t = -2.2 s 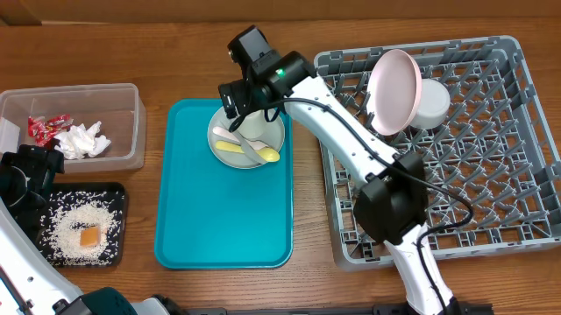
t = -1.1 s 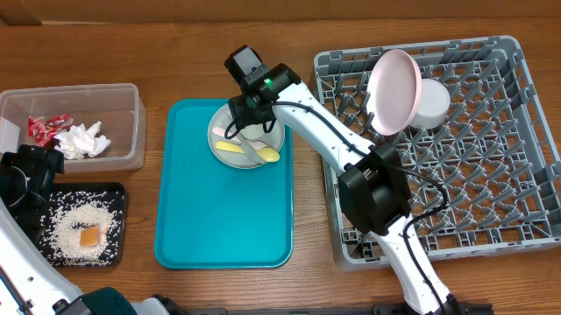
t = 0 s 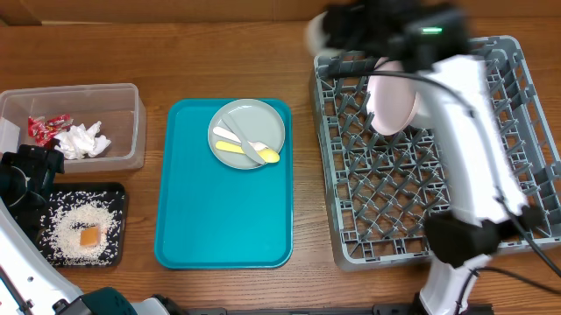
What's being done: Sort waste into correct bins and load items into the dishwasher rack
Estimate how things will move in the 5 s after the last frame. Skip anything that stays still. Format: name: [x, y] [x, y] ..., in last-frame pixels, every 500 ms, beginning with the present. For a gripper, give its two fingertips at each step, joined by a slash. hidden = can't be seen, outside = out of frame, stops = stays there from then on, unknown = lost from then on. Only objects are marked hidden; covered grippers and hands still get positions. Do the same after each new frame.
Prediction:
white cup: [327, 35] [454, 46] [511, 90] [500, 98] [497, 112] [496, 113] [492, 114] [488, 116] [486, 117] [486, 116] hidden
robot's right gripper: [331, 25]/[362, 28] [504, 32]/[535, 49] [509, 72]/[535, 88] [497, 79]/[523, 95] [489, 86]/[525, 107] [504, 82]/[531, 97] [554, 90]/[559, 95] [507, 86]/[511, 90] [479, 91]/[480, 91] [388, 32]/[430, 41] [253, 103]/[290, 90]

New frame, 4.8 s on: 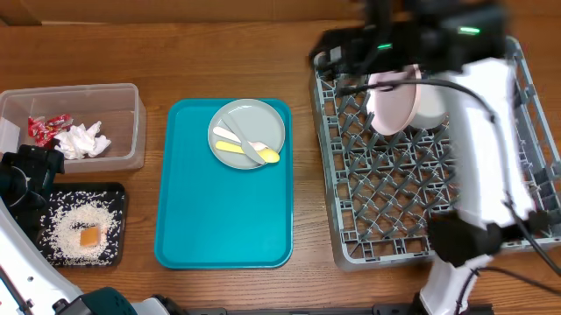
grey plastic knife: [244, 138] [244, 138] [244, 138] [244, 138] [243, 136] [251, 125] [259, 115] hidden hidden hidden [328, 106]
robot's right gripper: [298, 71]/[340, 62] [230, 132]/[263, 116] [238, 153]/[263, 140] [244, 150]/[257, 143] [247, 146]/[251, 144] [250, 145]/[250, 145] [274, 115]/[274, 115] [341, 83]/[342, 83] [342, 99]/[342, 99] [319, 99]/[351, 99] [267, 116]/[295, 105]

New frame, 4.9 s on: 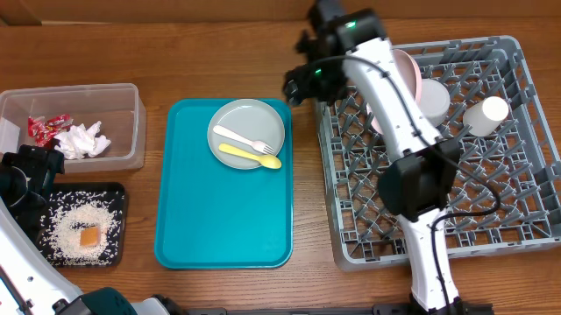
pale pink fork: [244, 140] [244, 140] [244, 140] [244, 140] [244, 141] [244, 141] [247, 139] [249, 134] [250, 127] [262, 112] [312, 79]
robot's right gripper: [284, 106]/[314, 101] [243, 145]/[264, 130] [249, 149]/[269, 135] [251, 148]/[268, 137] [258, 148]/[273, 139] [252, 151]/[263, 144] [255, 150]/[261, 145] [252, 140]/[259, 136] [254, 140]/[260, 136] [263, 128]/[270, 124] [323, 81]/[330, 79]

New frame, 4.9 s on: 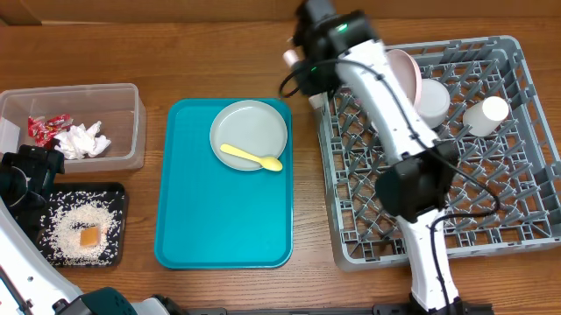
pale pink fork: [303, 79] [347, 81] [341, 90] [339, 102] [337, 112] stops
yellow spoon: [252, 157] [252, 157] [252, 157] [252, 157] [252, 157] [252, 157] [253, 156] [254, 154] [253, 154] [254, 155] [281, 122]
robot's right gripper: [304, 92]/[311, 90] [348, 89]/[356, 88] [336, 102]/[359, 99] [316, 103]/[351, 101] [246, 151]/[273, 128] [248, 167]/[267, 145] [251, 166]/[265, 151] [256, 159]/[259, 156] [252, 162]/[260, 154] [256, 161]/[257, 159] [255, 131]/[257, 130]

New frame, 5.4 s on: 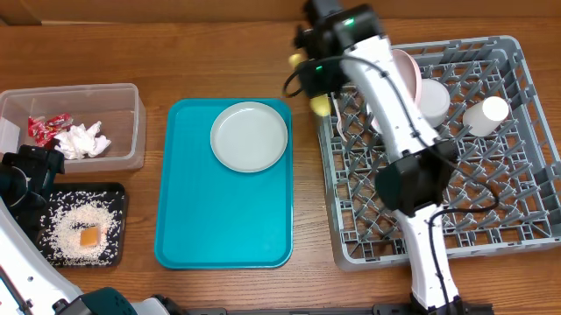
yellow spoon: [310, 86] [319, 92] [327, 98] [332, 101] [332, 101] [332, 101] [332, 101] [332, 101] [332, 101] hidden hidden
grey plate: [249, 136] [249, 136] [249, 136] [249, 136] [249, 136] [249, 136] [249, 136] [247, 136] [246, 143] [280, 115] [344, 102]
robot's right gripper: [313, 92]/[316, 91] [337, 90]/[352, 88] [312, 95]/[349, 92] [273, 111]/[316, 113] [232, 135]/[276, 145] [242, 133]/[281, 151] [249, 156]/[280, 176] [251, 165]/[269, 177] [275, 166]/[275, 167] [320, 126]/[320, 126] [441, 123]/[441, 123]

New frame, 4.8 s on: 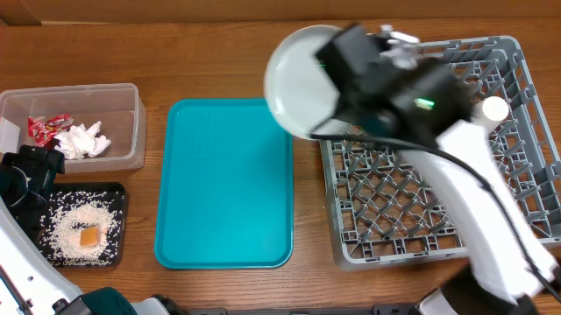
grey plate: [315, 82] [389, 131] [431, 163] [422, 168] [415, 172] [415, 182] stops
robot's right gripper: [370, 102]/[370, 102] [488, 167]/[488, 167] [485, 195]/[485, 195] [475, 194]/[476, 194] [465, 185]/[466, 185] [436, 177]/[480, 191] [403, 122]/[459, 148] [462, 194]/[516, 218] [448, 213]/[498, 234] [474, 220]/[517, 251] [446, 180]/[480, 199]

